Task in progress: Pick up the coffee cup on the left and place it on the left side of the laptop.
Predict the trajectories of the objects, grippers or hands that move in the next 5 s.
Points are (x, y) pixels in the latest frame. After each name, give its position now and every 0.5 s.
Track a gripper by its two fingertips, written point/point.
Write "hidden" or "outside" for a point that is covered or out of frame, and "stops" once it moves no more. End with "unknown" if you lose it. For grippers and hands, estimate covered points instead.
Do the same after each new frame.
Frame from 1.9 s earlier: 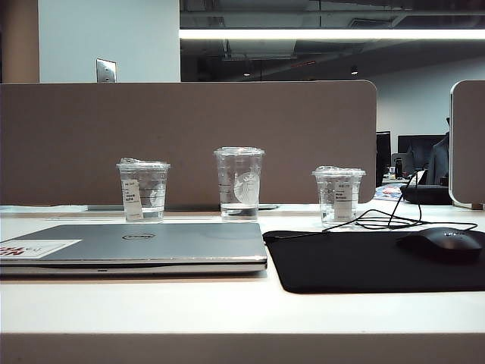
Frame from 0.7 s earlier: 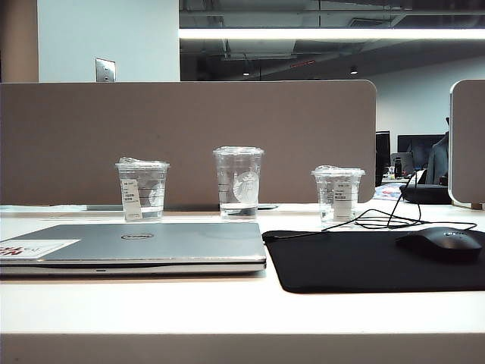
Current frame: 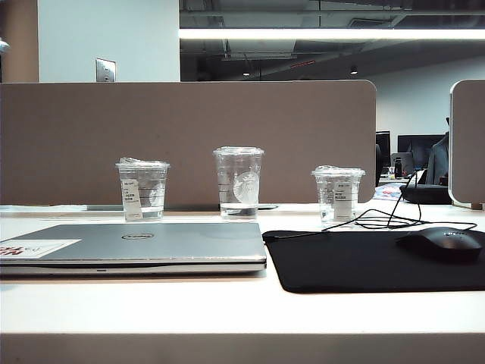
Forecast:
robot's left gripper: (5, 39)/(7, 39) (94, 94)/(95, 93) (124, 146)/(125, 146) (114, 166)/(166, 154) (124, 186)/(170, 177) (124, 194)/(169, 184) (121, 208)/(166, 198) (130, 200)/(174, 192) (131, 203)/(173, 196) (135, 199)/(176, 192) (139, 201)/(173, 196)

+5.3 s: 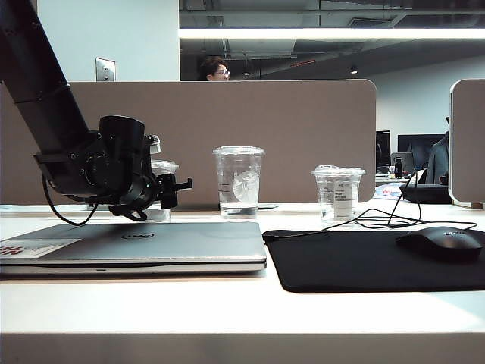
clear lidded plastic coffee cup: (152, 191) (141, 169) (125, 147) (98, 138) (45, 142) (8, 165) (3, 181) (3, 192) (3, 198) stops
robot's left gripper: (146, 200)/(167, 197) (145, 167)/(166, 165) (116, 155)/(139, 155) (94, 141)/(118, 140) (31, 148)/(58, 145) outside/(14, 167) outside/(9, 184) outside/(12, 206) outside/(16, 209) outside/(27, 211) outside/(11, 198)

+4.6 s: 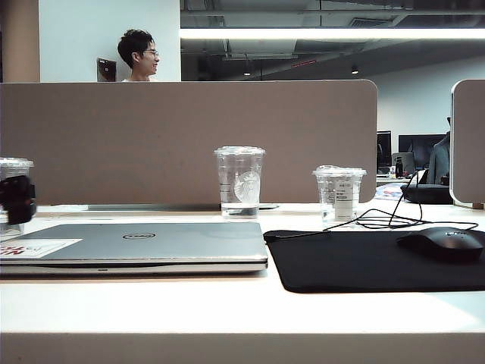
robot's left gripper: outside/(30, 210) outside/(8, 195) outside outside outside outside outside outside outside outside outside

